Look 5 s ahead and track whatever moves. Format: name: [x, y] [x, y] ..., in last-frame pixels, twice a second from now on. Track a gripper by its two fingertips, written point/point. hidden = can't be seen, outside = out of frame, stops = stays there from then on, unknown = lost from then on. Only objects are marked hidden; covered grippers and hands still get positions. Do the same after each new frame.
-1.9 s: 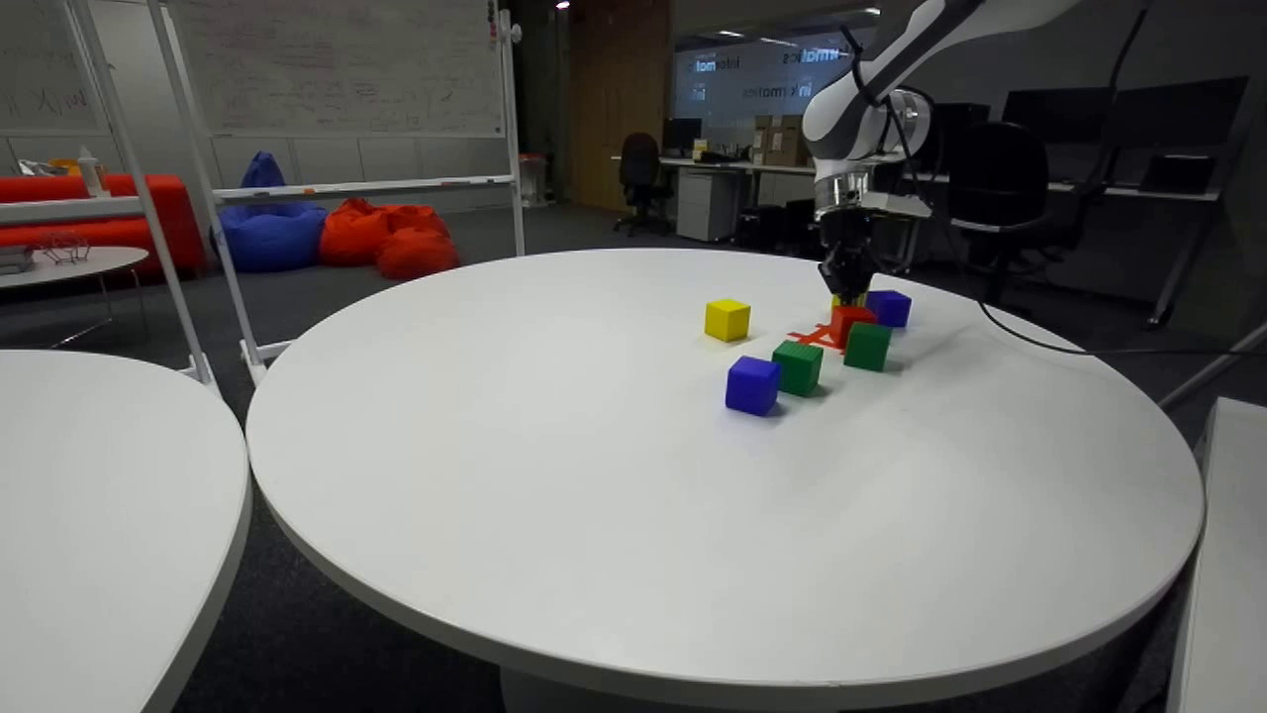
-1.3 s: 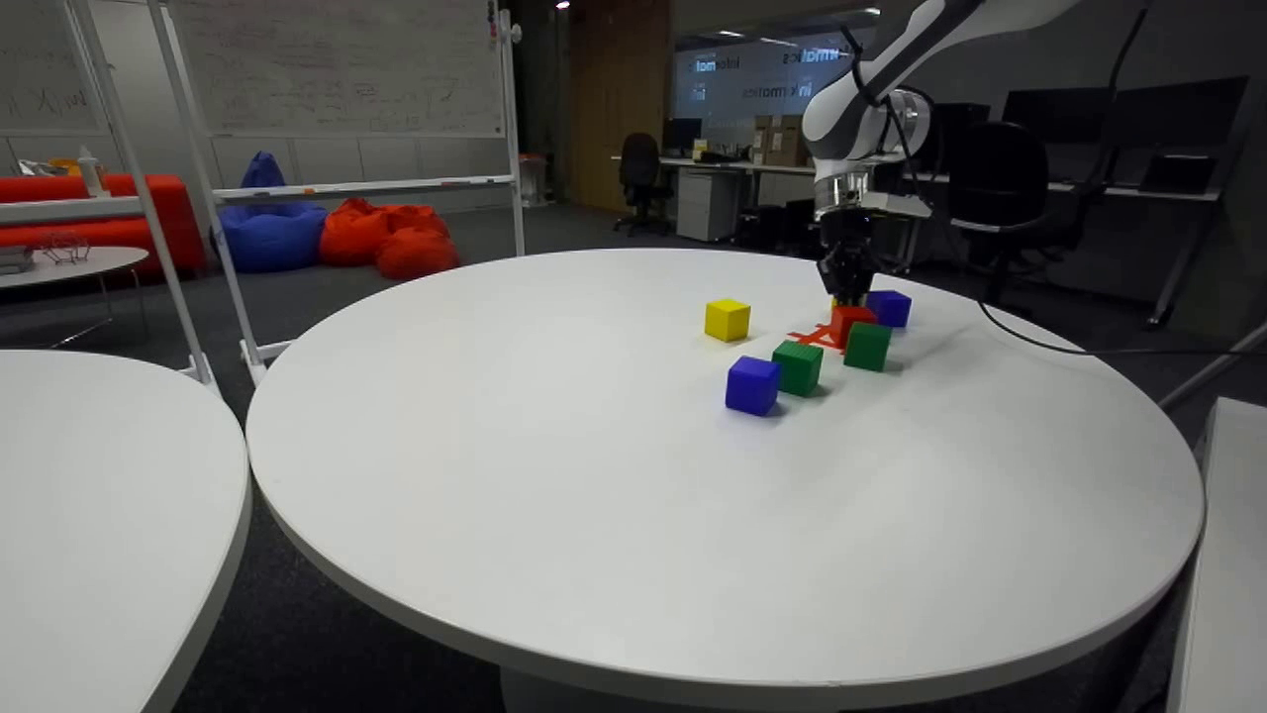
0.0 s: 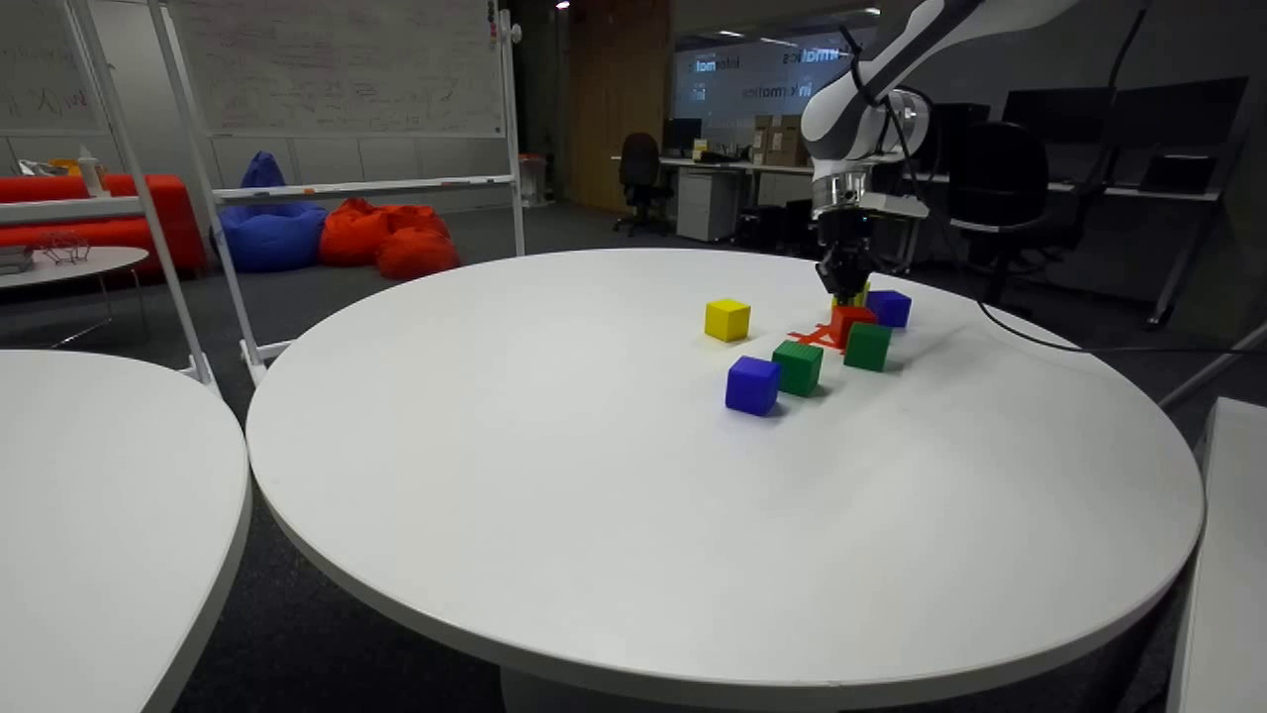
gripper: [849, 322]/[848, 322] [849, 322]/[848, 322] [845, 319]/[845, 319] [864, 315]/[864, 316] [889, 321]/[889, 321] [893, 334]/[893, 334] [886, 340]/[885, 340] [886, 337]/[886, 337] stops

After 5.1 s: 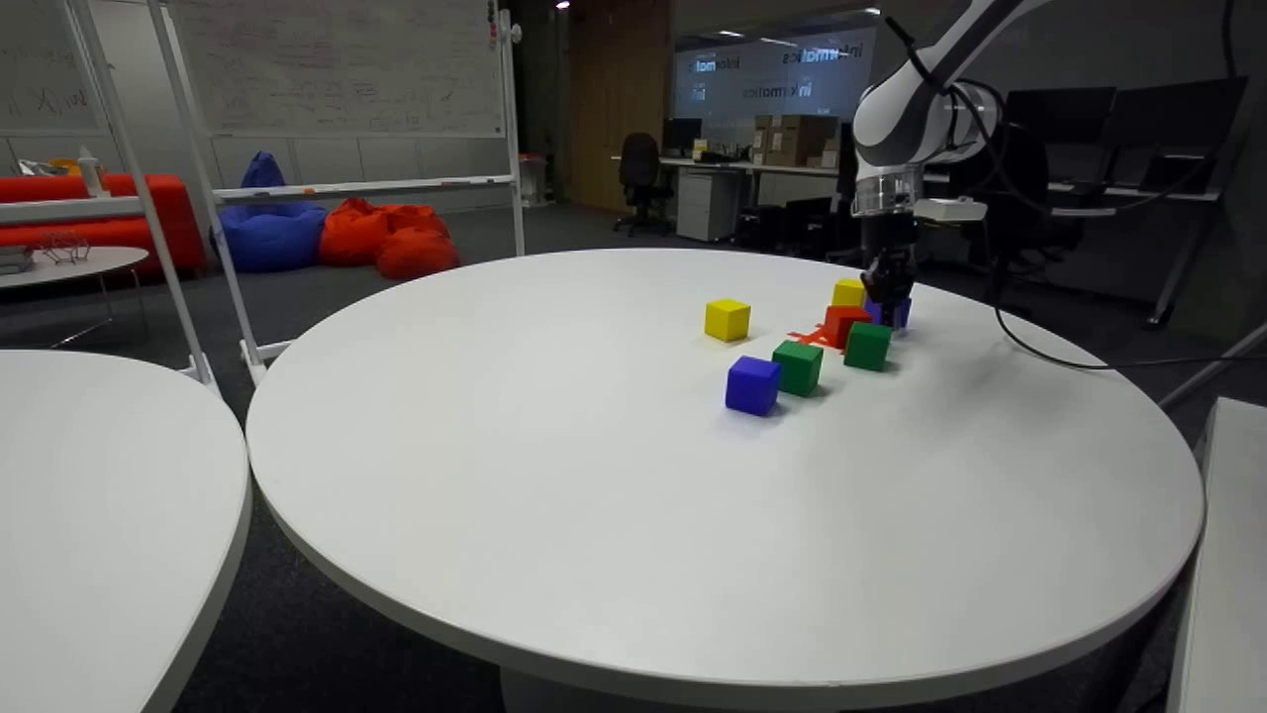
gripper: [892, 331]/[892, 331] [880, 339]/[880, 339] [877, 339]/[877, 340] [877, 339]/[877, 340] [877, 339]/[877, 340] [877, 340]/[876, 340] [865, 344]/[865, 344] [860, 345]/[859, 345] [878, 341]/[877, 341] [895, 337]/[895, 337] [895, 338]/[894, 338]

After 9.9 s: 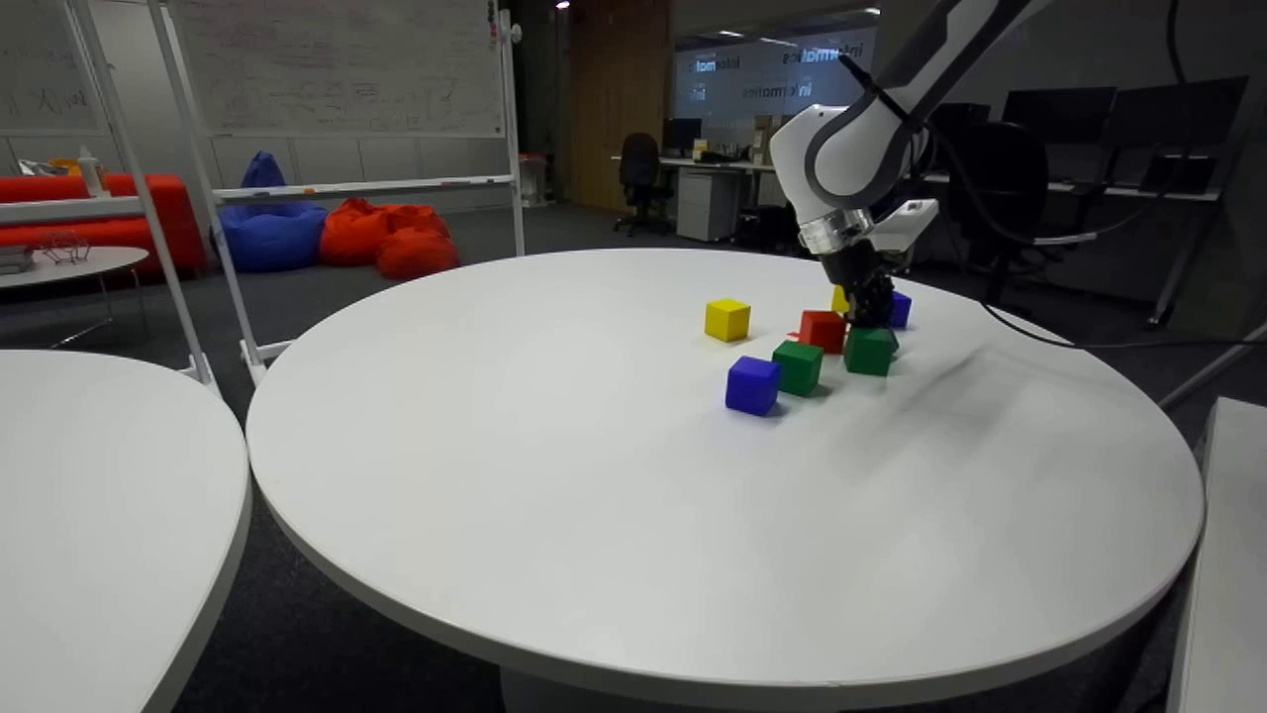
green cube: [869, 351] [869, 357] [873, 368] [880, 375] stops
gripper: [891, 350]/[891, 351] [888, 351]/[888, 352] [881, 363]/[881, 363] [874, 370]/[874, 370] [873, 370]/[873, 370] [870, 366]/[870, 366] [900, 307]/[900, 307] [915, 296]/[915, 296] [910, 298]/[910, 298] [853, 314]/[853, 314] [835, 317]/[835, 317]

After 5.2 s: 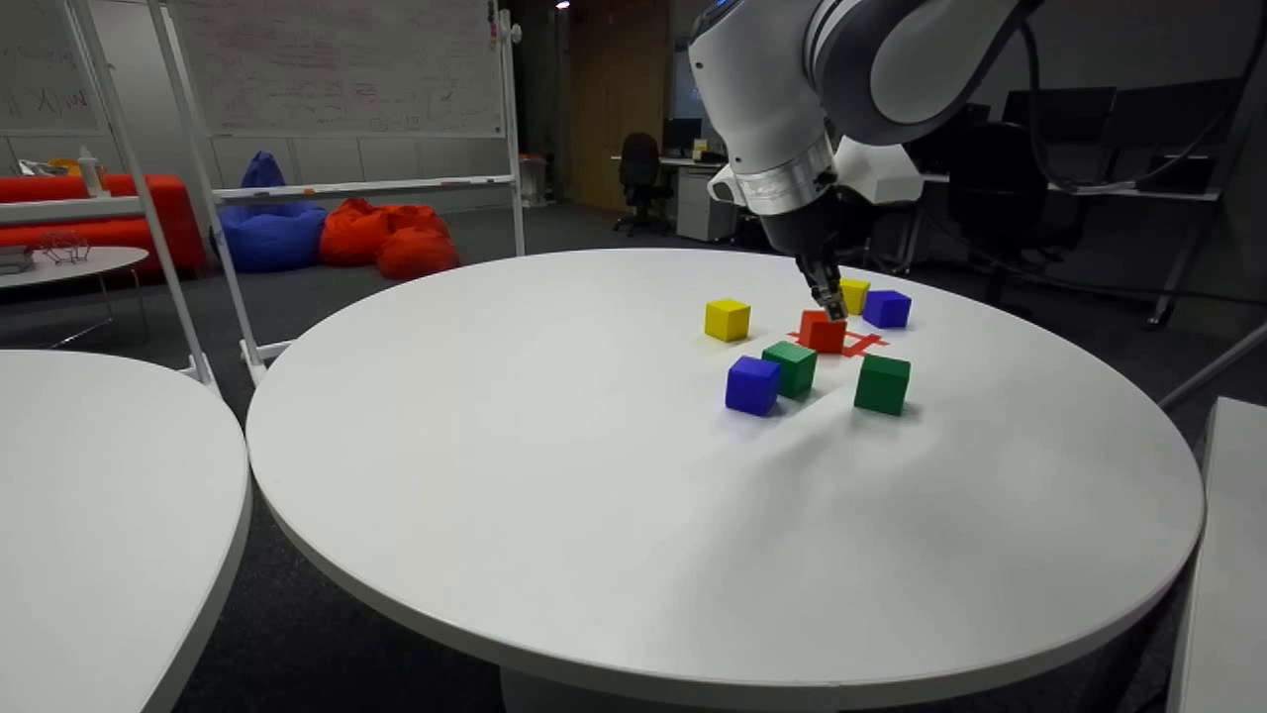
gripper: [836, 316]/[836, 317] [776, 332]/[776, 332] [750, 345]/[750, 345] [756, 341]/[756, 341] [786, 331]/[786, 332] [807, 336]/[807, 337] [807, 335]/[807, 336] [813, 326]/[813, 326] [817, 321]/[817, 321] stops

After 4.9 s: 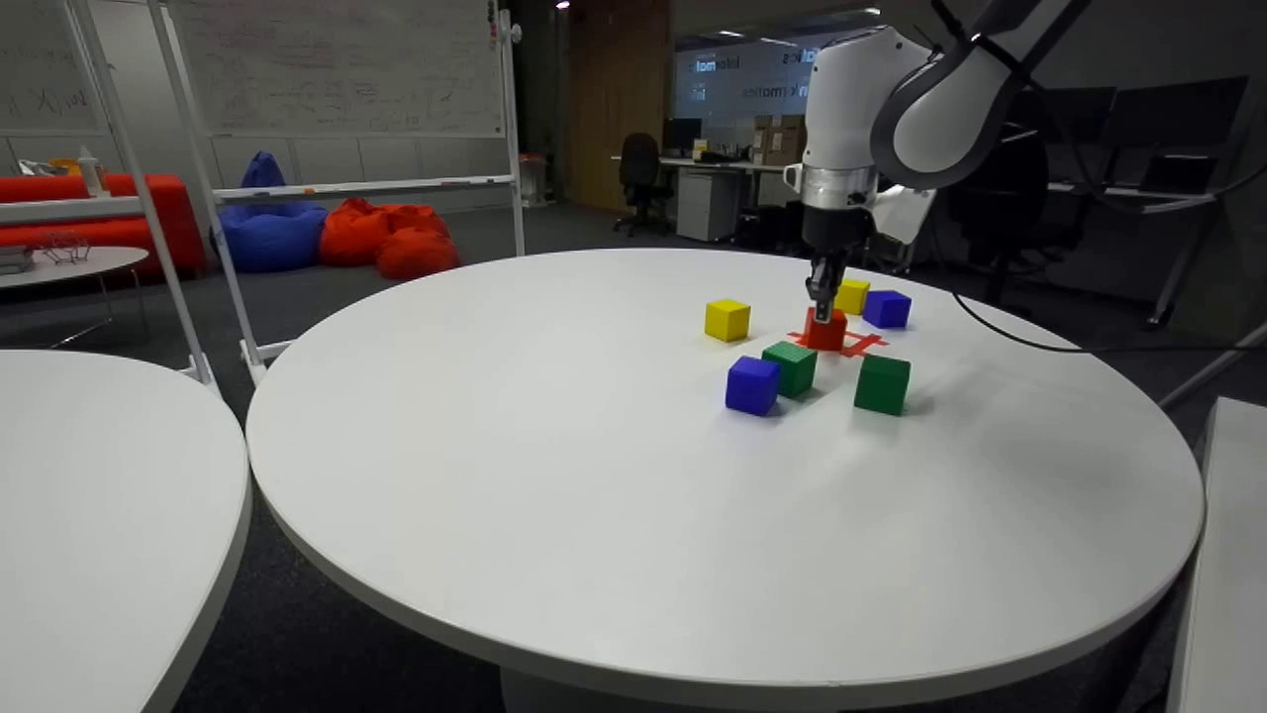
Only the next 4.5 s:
gripper: [821, 320]/[821, 320] [832, 315]/[832, 315] [834, 314]/[834, 314] [834, 314]/[834, 315] [841, 311]/[841, 311] [841, 311]/[841, 312] [841, 311]/[841, 312] [841, 311]/[841, 311] [838, 280]/[838, 280] [843, 272]/[843, 272]

